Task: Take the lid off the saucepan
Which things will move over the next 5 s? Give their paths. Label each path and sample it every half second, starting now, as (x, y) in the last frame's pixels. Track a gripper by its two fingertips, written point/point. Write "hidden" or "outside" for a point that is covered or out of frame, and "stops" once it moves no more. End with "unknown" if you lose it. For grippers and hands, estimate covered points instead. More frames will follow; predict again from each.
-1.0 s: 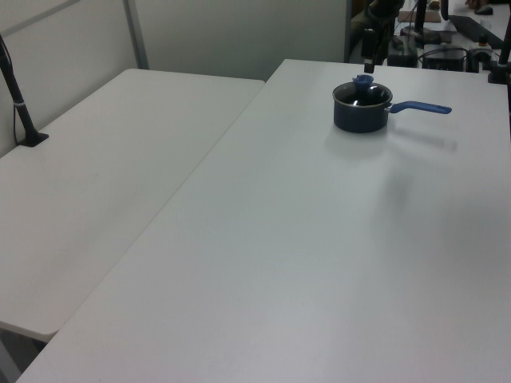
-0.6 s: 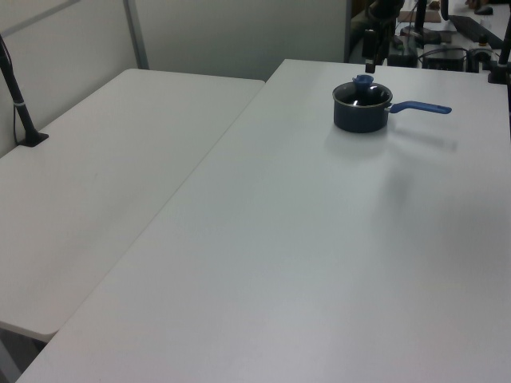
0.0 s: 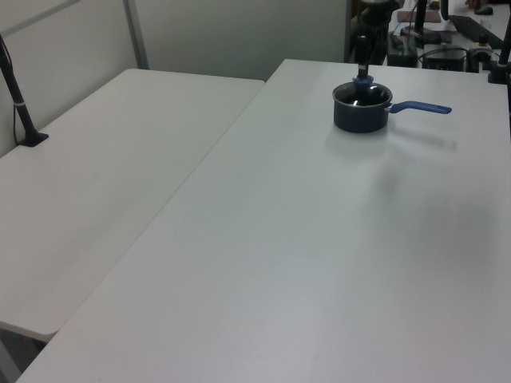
glass lid with blue knob: (363, 92) (363, 92) (363, 92) (363, 92) (363, 92) (363, 92) (362, 92) (362, 92) (362, 86) (352, 96) (345, 131)
gripper: (377, 63)/(365, 78) (367, 63)/(351, 78) (373, 67)/(355, 80) (376, 68)/(357, 80) (375, 69)/(355, 80) (373, 70)/(355, 81) (370, 76)/(353, 88) (368, 81)/(357, 89) (368, 77)/(357, 85) (359, 77)/(350, 86) (351, 116)/(343, 127)

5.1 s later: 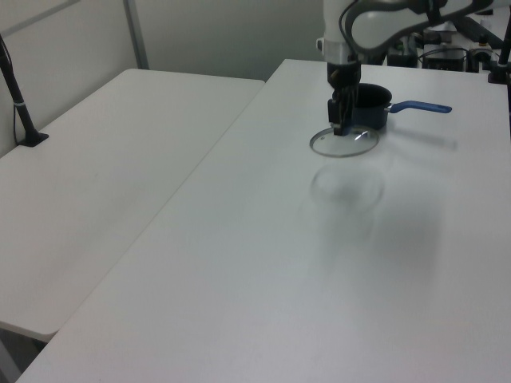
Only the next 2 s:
glass lid with blue knob: (344, 140) (336, 163) (326, 179) stops
gripper: (347, 124)/(339, 136) (339, 149)/(330, 161) (331, 166)/(320, 179) (333, 159)/(317, 177) (359, 107)/(342, 123)

